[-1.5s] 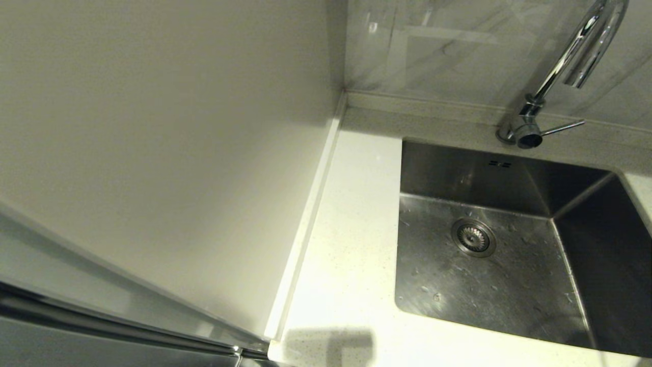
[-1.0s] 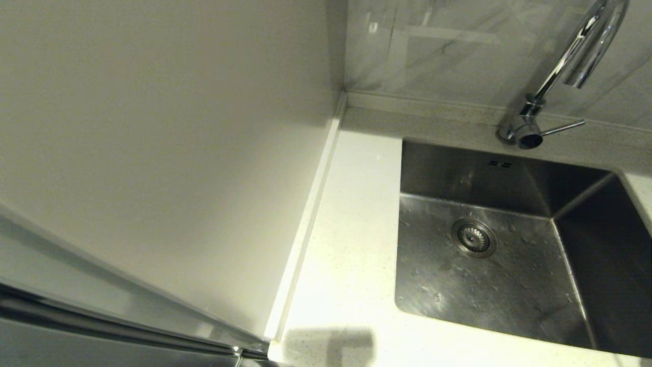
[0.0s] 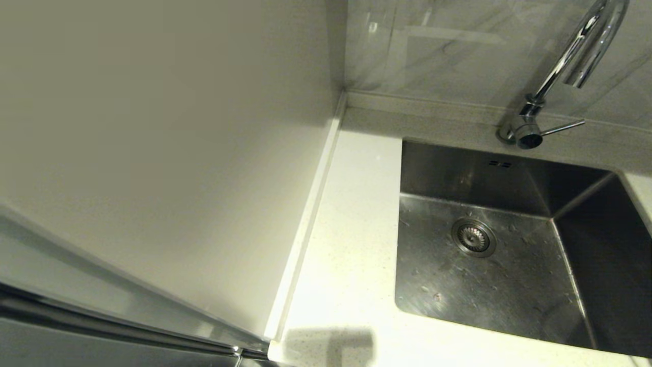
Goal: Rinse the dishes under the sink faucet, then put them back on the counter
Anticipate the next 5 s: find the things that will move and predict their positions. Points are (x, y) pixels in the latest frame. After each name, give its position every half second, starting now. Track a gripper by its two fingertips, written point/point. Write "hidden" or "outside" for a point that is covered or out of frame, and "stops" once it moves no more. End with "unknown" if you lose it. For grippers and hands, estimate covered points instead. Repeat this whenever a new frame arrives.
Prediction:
pale blue bowl: hidden hidden hidden hidden hidden (638, 268) (586, 272) (557, 250) (545, 242) (538, 238) (539, 236)
robot's right gripper: outside outside outside outside outside outside (612, 282)/(615, 283) (578, 253)/(580, 254) (569, 248)/(571, 249) (563, 249)/(565, 250) (561, 253)/(562, 253)

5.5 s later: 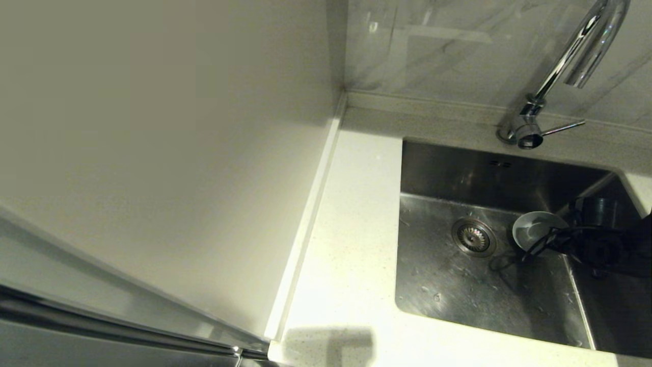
robot's right gripper: (565, 245)/(570, 247) (554, 240)/(584, 249) (575, 218)/(620, 230) outside outside outside outside outside outside outside (594, 263)/(596, 263)

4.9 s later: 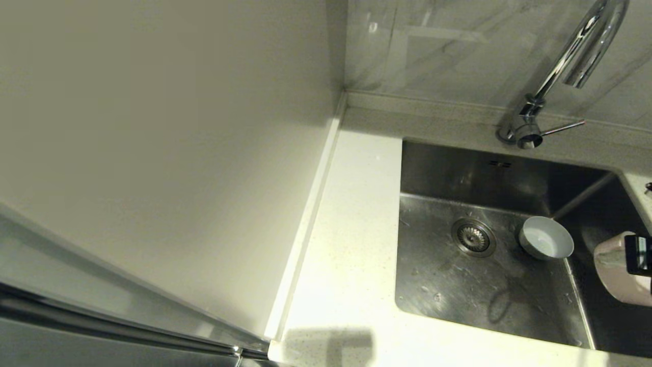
pink bowl: (631, 269) (596, 276) (584, 295) (571, 303) (562, 301) (520, 278) (494, 252) (495, 239) (497, 241) (503, 238) (493, 237)
robot's right gripper: (604, 265)/(606, 265) (568, 272)/(569, 273) (558, 291)/(559, 291) (546, 298)/(548, 298) (539, 297)/(540, 297) (497, 279)/(498, 279) (466, 255)/(467, 255) (470, 245)/(471, 245) (471, 249)/(472, 248) (475, 252)/(480, 251) (469, 253)/(495, 249)

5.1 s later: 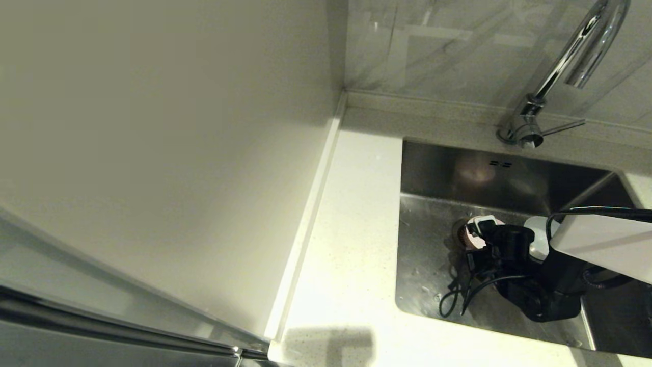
robot's right gripper: (470, 252)/(497, 248) (504, 241)/(545, 237) outside outside outside stops

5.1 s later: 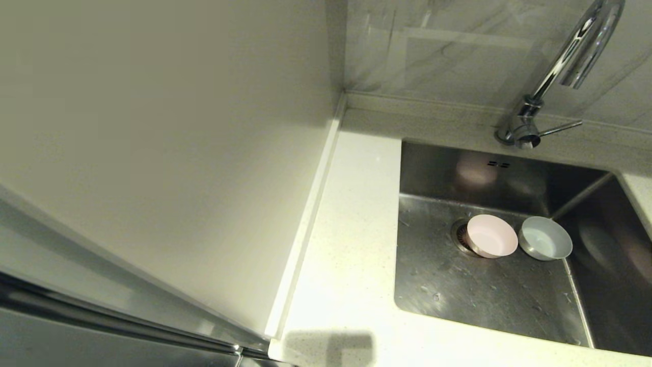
lavender dish: hidden hidden hidden hidden hidden hidden hidden hidden hidden (650, 339) (647, 314)

